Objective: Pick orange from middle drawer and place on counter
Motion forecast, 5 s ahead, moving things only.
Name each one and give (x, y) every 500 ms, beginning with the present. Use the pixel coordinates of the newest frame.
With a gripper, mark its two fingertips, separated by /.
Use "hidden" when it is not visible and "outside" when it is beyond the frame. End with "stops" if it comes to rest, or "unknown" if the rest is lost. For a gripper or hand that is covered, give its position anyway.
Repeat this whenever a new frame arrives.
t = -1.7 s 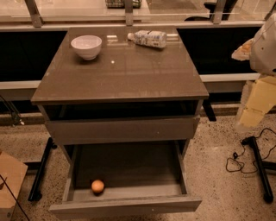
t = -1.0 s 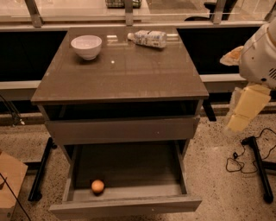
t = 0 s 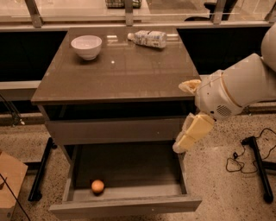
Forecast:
robot gripper with yellow fingers: (176, 150)/(180, 86) (164, 159)/(169, 99) (147, 169)/(152, 115) (127, 180)/(133, 131) (123, 185)/(128, 139) (116, 186)/(123, 143) (109, 187)/(117, 147) (102, 190)/(110, 152) (97, 193)/(107, 158) (91, 195)/(104, 162) (88, 196)/(103, 165)

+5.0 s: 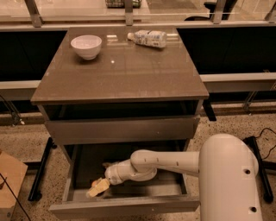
orange: (98, 186) (98, 186) (98, 186) (98, 185) (101, 179) (108, 169) (119, 158) (133, 135) (141, 103) (136, 79) (130, 55)
robot gripper with yellow fingers: (88, 196)/(103, 165) (93, 191)/(103, 172) (95, 190)/(102, 176) (96, 190)/(101, 178) (100, 184)/(104, 172) (108, 175)/(111, 161) (120, 165)/(121, 149) (133, 142)/(134, 124) (142, 111)/(143, 92) (135, 86)/(138, 70) (129, 62)/(132, 47)

